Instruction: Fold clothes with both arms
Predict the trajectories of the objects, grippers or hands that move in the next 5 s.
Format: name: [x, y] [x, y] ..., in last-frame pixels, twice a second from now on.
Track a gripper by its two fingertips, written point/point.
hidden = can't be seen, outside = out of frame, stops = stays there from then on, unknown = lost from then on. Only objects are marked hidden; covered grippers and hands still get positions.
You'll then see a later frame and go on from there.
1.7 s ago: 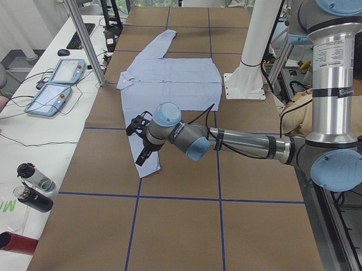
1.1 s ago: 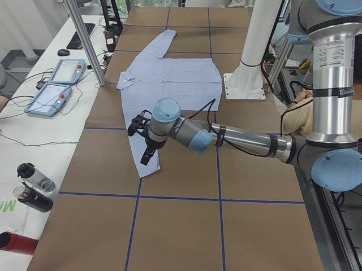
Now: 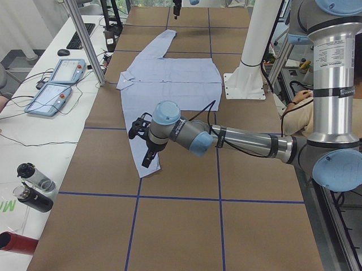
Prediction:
robot's right gripper: [177, 19]/[179, 16] [174, 29]/[178, 26] [174, 32]/[177, 29] [174, 33]/[177, 30] [174, 33]/[177, 31] [174, 32]/[175, 32] [168, 32]/[168, 32] [159, 49]/[159, 49] [149, 67]/[149, 67] [148, 77]/[149, 77] [148, 81]/[151, 79]

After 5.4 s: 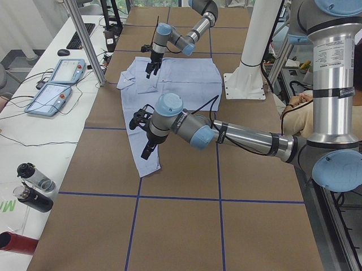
light blue shirt: [162, 95] [162, 95] [162, 95] [162, 95] [162, 95] [162, 95] [162, 94] [162, 94] [163, 92] [165, 89] [167, 86]
robot's left gripper: [146, 157]/[156, 141] [148, 160]/[156, 144] [152, 164]/[154, 147] [154, 172]/[152, 157] [156, 169]/[153, 157] [158, 169]/[156, 160] [158, 169]/[156, 162] [158, 164]/[158, 163] [154, 135]/[154, 135] [146, 97]/[146, 97] [152, 71]/[152, 71]
robot's right gripper: [148, 78]/[155, 75] [156, 66]/[162, 63] [160, 52]/[166, 51] [161, 50]/[167, 49] [162, 50]/[168, 48] [162, 50]/[168, 48] [162, 50]/[168, 48] [162, 50]/[168, 48] [161, 48]/[167, 47] [156, 39]/[163, 38] [156, 29]/[162, 27]

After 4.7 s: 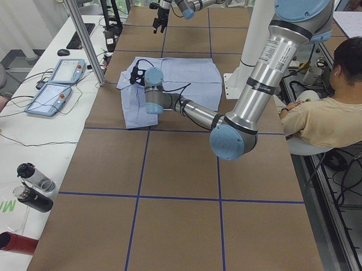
robot's left gripper: [149, 85]/[149, 85] [156, 65]/[156, 65] [157, 58]/[157, 58] [161, 56]/[161, 56] [163, 55]/[164, 49] [168, 58]/[169, 46] [177, 75]/[180, 64] [180, 95]/[182, 85] stops
robot's right gripper: [155, 34]/[162, 33] [157, 27]/[162, 25] [157, 25]/[163, 23] [157, 25]/[163, 23] [158, 25]/[163, 23] [162, 30]/[168, 28] [183, 46]/[189, 45] [203, 55]/[209, 53] [206, 56]/[213, 54] [209, 58]/[216, 56] [210, 59]/[216, 57]

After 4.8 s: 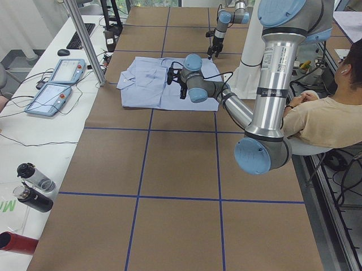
robot's left gripper: [181, 97]/[183, 86] [181, 97]/[183, 86] [182, 97]/[183, 86] [182, 97]/[183, 86] [182, 96]/[183, 86] [190, 98]/[188, 88] [207, 107]/[203, 98] [219, 108]/[215, 102] [220, 110]/[216, 104] stops
robot's right gripper: [210, 59]/[216, 57] [210, 60]/[216, 57] [209, 60]/[215, 58] [209, 59]/[213, 58] [210, 58]/[210, 58] [208, 57]/[208, 57] stops

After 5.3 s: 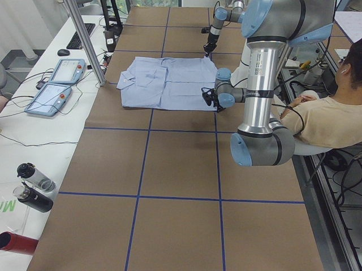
light blue shirt: [170, 84] [169, 83] [168, 82] [167, 81] [161, 82] [156, 82] [153, 82] [151, 82] stops
robot's left gripper: [218, 112]/[215, 106] [216, 109]/[216, 108] [216, 101]/[216, 101] [213, 91]/[213, 90] [195, 87]/[195, 87] [177, 86]/[177, 86] [160, 88]/[159, 88] [148, 89]/[148, 89] [138, 92]/[138, 92] [129, 96]/[129, 96] [127, 97]/[127, 97]
robot's right gripper: [207, 56]/[207, 56] [207, 56]/[207, 56] [208, 54]/[209, 54] [210, 50]/[210, 50] [200, 47]/[201, 47] [183, 43]/[183, 43] [175, 38]/[175, 38] [165, 40]/[166, 40] [154, 44]/[154, 44] [145, 47]/[145, 47] [142, 51]/[142, 51]

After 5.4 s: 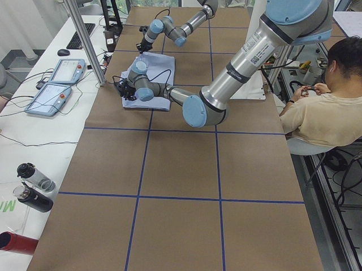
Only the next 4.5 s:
light blue shirt: [148, 82] [148, 83] [148, 83] [148, 83] [148, 83] [148, 83] [148, 83] [151, 83] [159, 81] [183, 78]
robot's left gripper: [126, 99]/[126, 98] [125, 99]/[123, 95] [128, 95]/[126, 90] [131, 96]/[128, 87] [131, 95]/[128, 85] [131, 95]/[128, 84] [131, 94]/[127, 84] [130, 94]/[127, 84] [131, 91]/[128, 80] [140, 83]/[137, 73]
robot's right gripper: [141, 53]/[141, 53] [134, 49]/[139, 49] [144, 43]/[153, 45] [163, 50]/[171, 50] [168, 56]/[176, 55] [169, 57]/[176, 57] [171, 58]/[175, 57] [173, 58]/[173, 58] [187, 56]/[187, 56] [220, 60]/[220, 60]

